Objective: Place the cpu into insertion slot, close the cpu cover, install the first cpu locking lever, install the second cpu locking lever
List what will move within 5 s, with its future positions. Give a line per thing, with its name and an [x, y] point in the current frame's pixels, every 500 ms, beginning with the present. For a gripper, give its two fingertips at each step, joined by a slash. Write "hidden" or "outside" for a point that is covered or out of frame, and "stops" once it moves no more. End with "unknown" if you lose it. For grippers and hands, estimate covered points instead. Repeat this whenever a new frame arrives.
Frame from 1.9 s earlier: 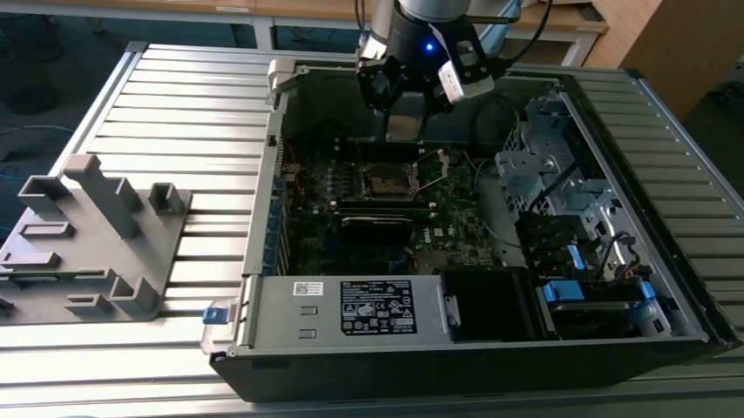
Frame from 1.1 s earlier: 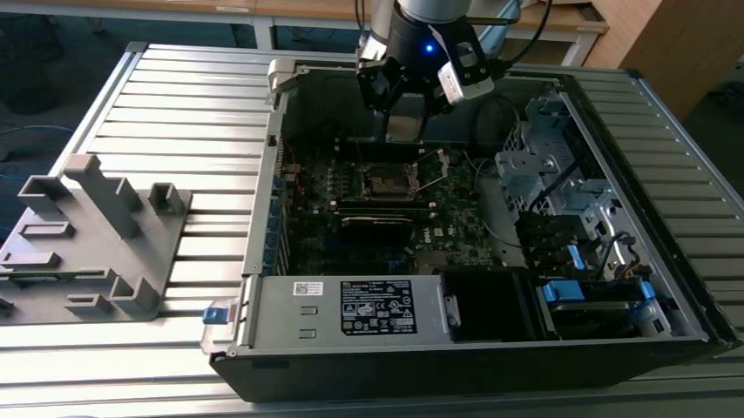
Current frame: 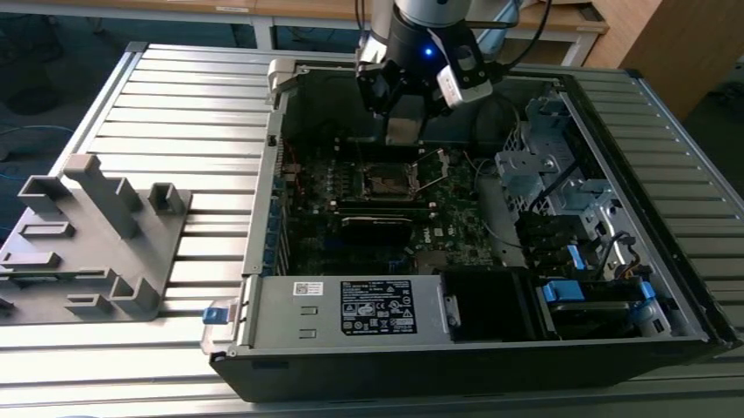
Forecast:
square silver CPU: [402, 132] [402, 135] [401, 137] [401, 137] [401, 139] [400, 142] [400, 145] [400, 148] [399, 151] stops
gripper: [418, 134]/[388, 133] [418, 137]/[388, 137] [417, 139]/[387, 138] [417, 139]/[387, 138] [417, 139]/[387, 139] [417, 141]/[387, 141] [416, 145]/[387, 145] [415, 149]/[386, 149] [415, 152]/[386, 152] [414, 156]/[385, 155] [413, 158]/[385, 158]

